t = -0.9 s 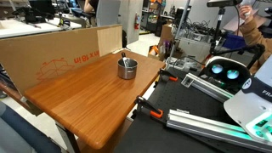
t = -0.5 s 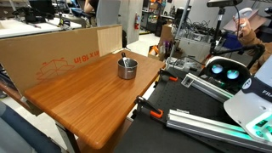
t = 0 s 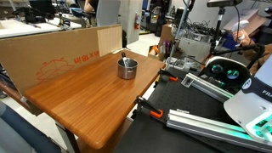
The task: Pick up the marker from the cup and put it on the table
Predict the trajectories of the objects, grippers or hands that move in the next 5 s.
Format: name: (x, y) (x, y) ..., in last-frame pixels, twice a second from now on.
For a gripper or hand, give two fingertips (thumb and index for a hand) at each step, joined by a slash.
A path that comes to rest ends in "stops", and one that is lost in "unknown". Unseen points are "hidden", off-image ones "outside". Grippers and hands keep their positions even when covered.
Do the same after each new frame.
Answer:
white marker with black cap: (127, 63) (127, 63) (127, 63) (127, 63) (128, 63) (127, 61) (125, 57) (121, 56) (117, 59) (108, 74) (103, 84)
operator's hand: (239, 34)/(234, 34) (236, 42)/(231, 43) (233, 44)/(228, 46) (230, 47)/(225, 48) (231, 48)/(225, 49) (232, 42)/(227, 43) (232, 36)/(227, 36) (226, 41)/(221, 42) (222, 45)/(217, 46) outside outside
gripper: (161, 23)/(149, 23) (152, 42)/(138, 46) (141, 48)/(127, 52) (133, 53)/(121, 57) (128, 55)/(125, 57) (127, 54)/(124, 56) (121, 44)/(118, 45) (115, 35)/(110, 35) (116, 48)/(111, 48) (106, 64)/(101, 66) (101, 76)/(96, 77)

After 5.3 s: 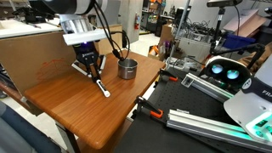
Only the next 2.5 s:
white marker with black cap: (102, 87) (106, 86) (109, 84) stops
gripper: (100, 79)/(95, 81) (105, 74)/(92, 81) (104, 71)/(86, 80) (98, 57)/(77, 63) (106, 41)/(83, 45) (106, 43)/(84, 46)

